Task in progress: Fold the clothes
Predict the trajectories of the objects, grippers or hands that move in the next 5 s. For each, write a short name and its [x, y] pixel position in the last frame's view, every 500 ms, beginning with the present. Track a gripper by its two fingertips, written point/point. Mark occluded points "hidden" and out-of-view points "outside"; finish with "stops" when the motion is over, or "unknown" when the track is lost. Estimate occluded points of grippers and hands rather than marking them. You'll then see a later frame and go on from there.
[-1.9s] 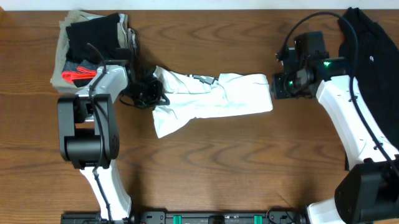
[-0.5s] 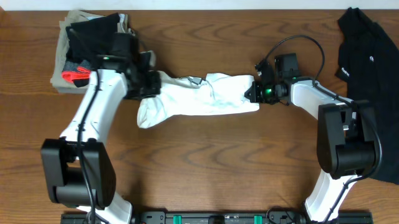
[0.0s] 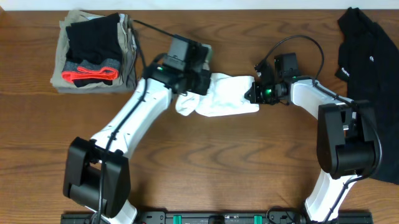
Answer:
white t-shirt with green print: [215, 95] [229, 95] [227, 95] [226, 96] [230, 97] [231, 98] [231, 98] [234, 98] [238, 99] stops
robot's left gripper: [209, 79]/[210, 80] [241, 94]/[241, 94] [223, 80]/[248, 91] [162, 46]/[195, 51] [126, 60]/[158, 58] [127, 62]/[159, 60] [128, 63]/[160, 61] stops
robot's right gripper: [245, 97]/[245, 97] [245, 97]/[245, 97] [245, 98]/[245, 98] [249, 101]/[249, 101] [261, 60]/[270, 59] [234, 86]/[242, 85] [238, 85]/[239, 85] [258, 91]/[258, 91] [270, 106]/[270, 106] [260, 72]/[273, 71] [222, 89]/[232, 86]

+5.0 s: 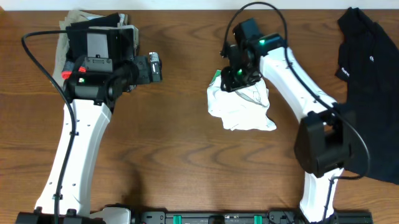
white t-shirt with green print: [240, 100] [243, 101] [246, 101] [247, 101] [247, 101] [247, 101] [247, 101] [247, 101] [247, 101] [250, 101] [251, 101]
robot's left gripper: [129, 64]/[161, 62] [129, 64]/[161, 62] [128, 65]/[160, 63] [129, 65]/[160, 63] [132, 72]/[162, 70] [134, 72]/[164, 70] [189, 81]/[209, 87] [222, 91]/[223, 91] [226, 96]/[227, 96] [233, 110]/[233, 109] [233, 109]/[233, 109]
robot's right gripper: [222, 89]/[232, 86] [243, 94]/[243, 94] [261, 107]/[267, 107] [264, 90]/[271, 90] [255, 109]/[261, 109] [261, 116]/[265, 116] [261, 118]/[261, 118] [261, 117]/[261, 117] [262, 117]/[262, 117] [274, 115]/[274, 115] [288, 118]/[288, 118]

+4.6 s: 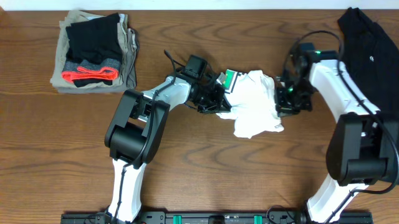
robot's right gripper: [279, 115]/[279, 115] [285, 110]/[285, 110] [264, 71]/[270, 72] [255, 71]/[255, 71] [263, 71]/[269, 73] [257, 75]/[264, 74] [260, 72]/[264, 71] [261, 75]/[270, 73] [257, 78]/[264, 75] [258, 76]/[258, 76] [274, 65]/[275, 65]

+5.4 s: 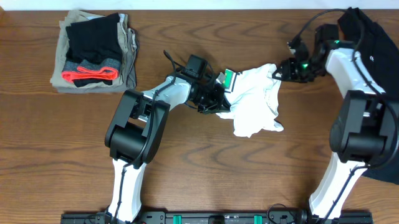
white t-shirt with green print: [251, 100] [251, 100] [251, 100] [251, 100] [251, 100] [251, 100] [251, 100] [251, 101] [249, 101] [246, 101] [243, 101]
robot's left gripper: [233, 109]/[233, 109] [233, 109]/[233, 109] [233, 109]/[233, 109] [233, 109]/[233, 109] [233, 109]/[233, 109] [233, 109]/[233, 109] [233, 109]/[233, 109] [233, 109]/[233, 109] [233, 109]/[233, 109] [216, 103]/[217, 103] [209, 86]/[210, 86]
robot's right gripper: [274, 77]/[282, 78] [256, 104]/[263, 104] [266, 108]/[274, 108] [267, 113]/[272, 113] [260, 106]/[271, 106] [267, 100]/[276, 101] [262, 99]/[270, 101] [263, 106]/[263, 106] [278, 111]/[281, 111] [282, 100]/[293, 102] [300, 86]/[313, 90]

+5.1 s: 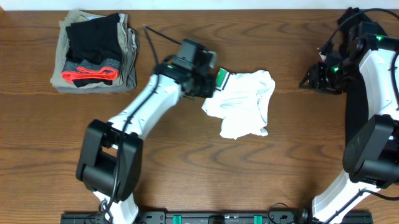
white t-shirt with green print: [242, 101] [238, 100] [218, 89] [193, 74] [191, 74] [191, 74] [188, 74] [182, 68] [176, 58] [157, 45] [116, 24]
robot's left gripper: [218, 89]/[219, 89] [244, 109]/[246, 110] [210, 95]/[213, 96] [196, 77]/[200, 77] [207, 58]/[225, 64] [207, 66]/[224, 74] [199, 67]/[214, 76] [204, 74]/[205, 75] [181, 46]/[181, 46] [162, 26]/[162, 27] outside

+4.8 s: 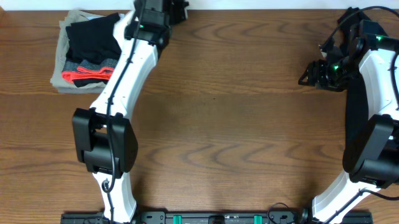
white t-shirt with green print: [137, 31] [84, 14] [87, 7] [95, 19] [102, 53] [100, 53] [99, 53] stops
robot's left gripper: [143, 5]/[143, 6] outside [76, 3]/[77, 4] [92, 31]/[92, 32] [105, 64]/[109, 92] [98, 47]/[122, 63] [81, 26]/[106, 28] [82, 46]/[83, 45] [72, 43]/[79, 40] [29, 0]/outside [33, 8]/outside
robot's right gripper: [300, 82]/[316, 86] [297, 81]/[313, 86] [291, 81]/[308, 85] [291, 81]/[308, 85] [291, 78]/[308, 82] [291, 74]/[308, 77] [286, 69]/[303, 72] [283, 69]/[301, 71] [285, 57]/[305, 59] outside outside

